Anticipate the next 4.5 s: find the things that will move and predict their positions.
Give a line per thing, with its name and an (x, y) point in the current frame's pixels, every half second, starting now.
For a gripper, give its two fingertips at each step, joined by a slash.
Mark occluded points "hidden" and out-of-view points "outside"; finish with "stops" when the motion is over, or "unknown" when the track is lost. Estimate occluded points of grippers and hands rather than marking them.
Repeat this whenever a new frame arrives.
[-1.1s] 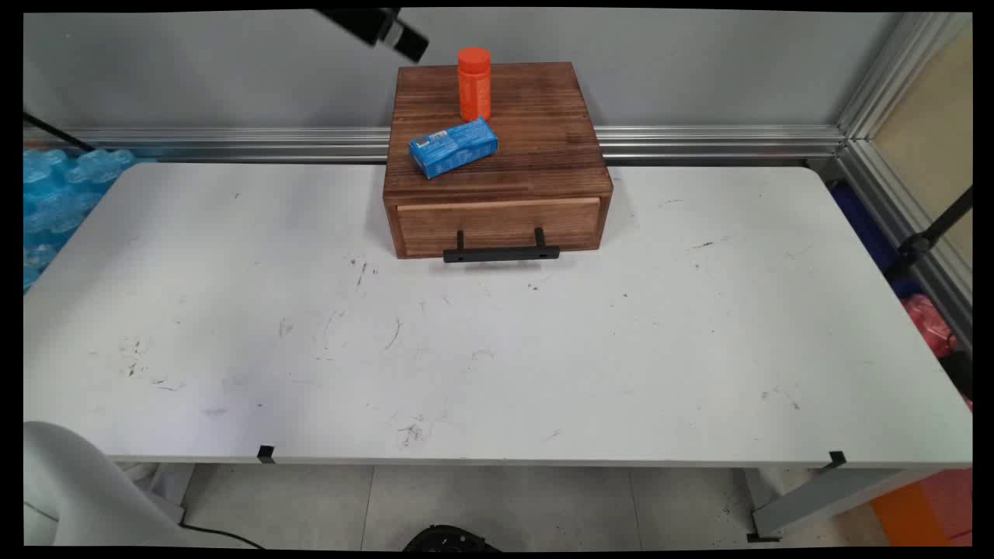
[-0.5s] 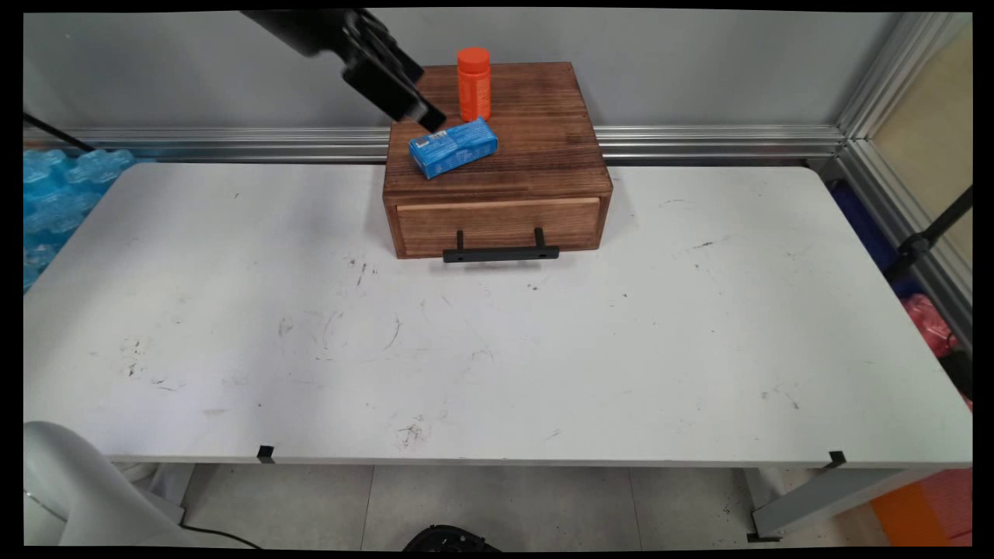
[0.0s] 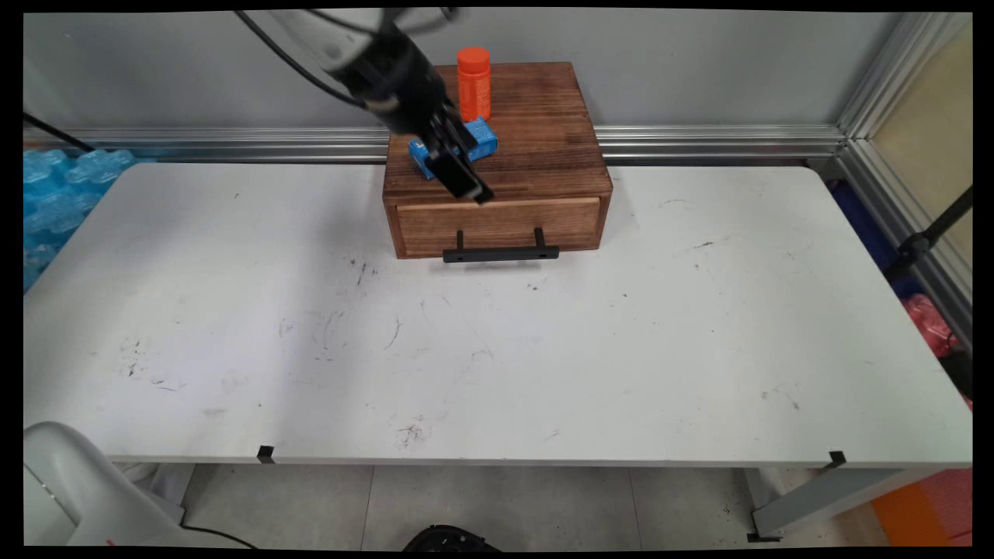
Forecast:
wooden drawer with black handle: (495, 177) (495, 177) (495, 177) (495, 177) (495, 182) (498, 204) (501, 236) (503, 264) (505, 279) (506, 290)
green and orange snack packet: hidden hidden hidden hidden hidden (519, 219) (525, 252) (530, 281) (532, 298) (534, 311)
black robot gripper: (485, 199)/(471, 148) (497, 245)/(488, 195) (501, 284)/(494, 234) (500, 302)/(494, 251) (499, 315)/(494, 261) (498, 351)/(493, 291) (510, 401)/(504, 335) (516, 448)/(510, 376) (517, 477)/(510, 400) (517, 500)/(511, 419)

